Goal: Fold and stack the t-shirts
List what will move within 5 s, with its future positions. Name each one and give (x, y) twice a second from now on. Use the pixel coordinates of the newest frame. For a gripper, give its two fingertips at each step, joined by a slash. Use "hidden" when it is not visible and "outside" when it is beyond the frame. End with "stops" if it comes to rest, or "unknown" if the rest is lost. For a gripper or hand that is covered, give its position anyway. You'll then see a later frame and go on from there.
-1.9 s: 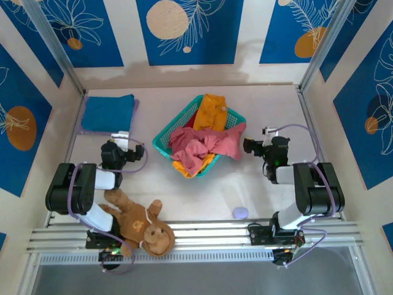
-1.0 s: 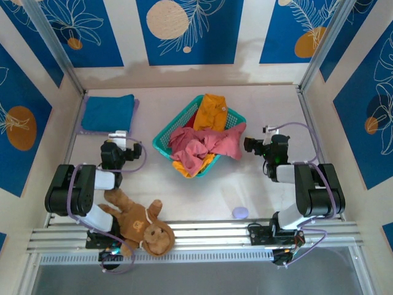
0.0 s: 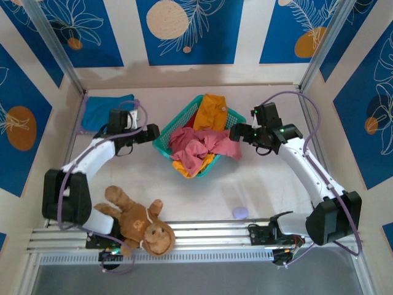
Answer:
teal plastic basket: (199, 136) (212, 138) (226, 140) (244, 140) (248, 140) (267, 138) (268, 137) (278, 128) (286, 117) (287, 114) (287, 114)
pink t-shirt: (203, 146) (216, 149) (230, 152) (249, 153) (251, 152) (271, 146) (272, 144) (279, 134) (286, 122) (288, 119) (288, 119)
mustard yellow shirt: (203, 133) (216, 135) (232, 137) (252, 138) (254, 137) (264, 132) (265, 131) (274, 121) (282, 111) stops
dark red shirt: (198, 132) (210, 134) (224, 135) (241, 135) (245, 136) (261, 136) (262, 135) (272, 125) (281, 115) (283, 113) (283, 112)
robot's left gripper: (140, 137)/(157, 132) (170, 138)/(184, 134) (209, 144)/(222, 139) (189, 126)/(204, 123) (182, 132)/(198, 129) (176, 133)/(194, 131) (176, 133)/(194, 131) (178, 136)/(196, 134) (175, 137)/(194, 136) (175, 137)/(193, 136) (182, 138)/(200, 136)
robot's right gripper: (234, 134)/(256, 139) (249, 132)/(269, 140) (251, 133)/(271, 144) (239, 138)/(258, 150) (240, 157)/(257, 171) (263, 148)/(281, 162) (258, 152)/(277, 163) (275, 143)/(294, 153) (282, 132)/(301, 140) (279, 121)/(299, 130) (283, 102)/(302, 110)

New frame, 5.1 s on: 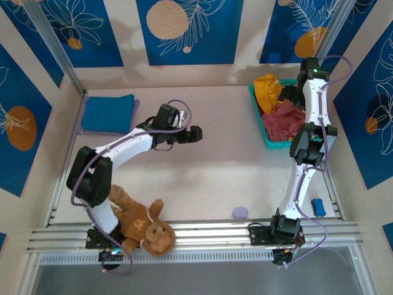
pink t-shirt: (288, 119) (288, 119) (282, 110) (275, 100) (247, 83) (198, 141) (185, 177) (184, 176) (184, 176) (185, 148) (192, 101)
robot's left gripper: (183, 138)/(201, 136) (186, 142)/(203, 139) (185, 141)/(202, 139) (183, 150)/(199, 147) (166, 146)/(181, 141) (142, 156)/(156, 147) (144, 155)/(157, 146) (167, 142)/(180, 138) (181, 134)/(183, 134) (180, 99)/(180, 99) (162, 75)/(162, 75)
robot's right gripper: (283, 102)/(302, 110) (290, 108)/(294, 109) (292, 104)/(292, 104) (290, 79)/(291, 79) (267, 35)/(268, 35) (196, 93)/(215, 92) (209, 138)/(225, 141) (215, 142)/(226, 146) (217, 140)/(217, 140) (226, 96)/(226, 96) (230, 75)/(231, 75)

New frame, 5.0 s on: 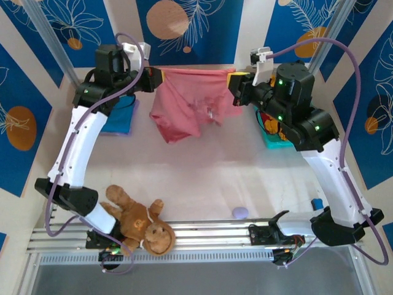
pink t-shirt: (192, 101) (190, 126) (177, 144) (174, 145) (174, 145) (174, 145) (174, 145) (174, 145) (169, 144) (166, 141) (168, 133)
robot's left gripper: (162, 75)/(162, 75) (170, 98)/(170, 98) (134, 119)/(140, 116) (145, 137)/(155, 136) (168, 165)/(178, 169) (171, 167)/(181, 170) (175, 167)/(175, 167) (165, 153)/(165, 153) (118, 138)/(118, 138) (108, 139)/(108, 139) (109, 130)/(109, 130)
robot's right gripper: (231, 75)/(231, 75) (219, 97)/(219, 96) (155, 140)/(164, 138) (195, 120)/(205, 122) (223, 125)/(232, 128) (225, 125)/(233, 129) (224, 126)/(232, 130) (212, 139)/(221, 142) (199, 136)/(208, 139) (198, 128)/(206, 130) (204, 128)/(205, 129)

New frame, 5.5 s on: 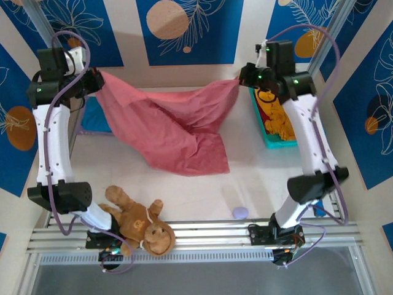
pink t-shirt: (171, 126) (176, 126) (171, 113) (187, 120) (173, 122) (183, 136) (187, 139) stops
robot's left gripper: (101, 79)/(101, 79) (98, 67)/(98, 67) (76, 38)/(76, 38) (59, 36)/(59, 36) (65, 30)/(65, 30) (123, 57)/(123, 57) (128, 78)/(141, 75) (120, 100)/(135, 96) (119, 145)/(134, 140) (119, 159)/(134, 154) (119, 160)/(134, 155)
robot's right gripper: (241, 75)/(242, 75) (256, 89)/(257, 90) (285, 72)/(285, 72) (312, 76)/(313, 76) (302, 66)/(303, 66) (249, 65)/(250, 65) (240, 78)/(255, 78) (240, 110)/(256, 111) (247, 163)/(260, 166) (256, 172)/(263, 176) (256, 173)/(262, 176)

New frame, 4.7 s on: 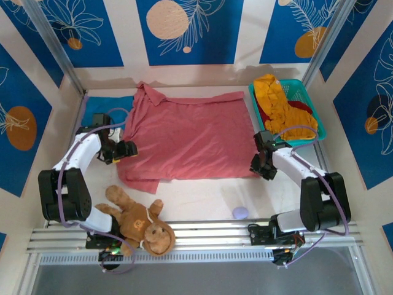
robot's left gripper: (120, 160)/(134, 155) (119, 161)/(133, 155) (116, 164)/(129, 160) (118, 168)/(127, 165) (121, 171)/(128, 169) (127, 172)/(127, 172) (124, 166)/(124, 166) (129, 161)/(129, 161) (130, 148)/(130, 148) (130, 143)/(130, 143) (130, 144)/(130, 144)
robot's right gripper: (256, 171)/(263, 175) (258, 174)/(260, 175) (261, 171)/(261, 171) (263, 167)/(264, 167) (262, 165)/(263, 165) (263, 162)/(263, 163) (271, 164)/(271, 164) (265, 161)/(266, 161) (264, 153)/(264, 153) stops

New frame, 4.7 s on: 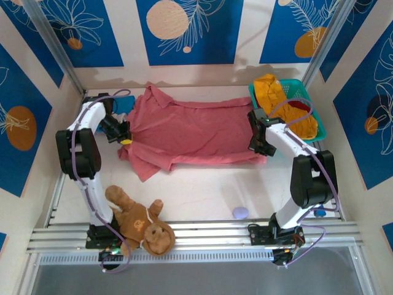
robot's left gripper: (130, 143)/(130, 143) (129, 144)/(131, 143) (121, 146)/(130, 143) (134, 174)/(143, 172) (140, 179)/(145, 178) (144, 164)/(144, 164) (143, 128)/(143, 128) (142, 120)/(142, 120) (145, 114)/(147, 113) (141, 121)/(150, 117) (144, 135)/(154, 131)
robot's right gripper: (263, 151)/(264, 152) (258, 151)/(262, 152) (247, 148)/(256, 150) (233, 148)/(242, 149) (230, 149)/(239, 150) (226, 150)/(234, 151) (225, 152)/(234, 153) (229, 151)/(238, 153) (229, 151)/(239, 152) (217, 154)/(231, 157) (217, 159)/(230, 162)

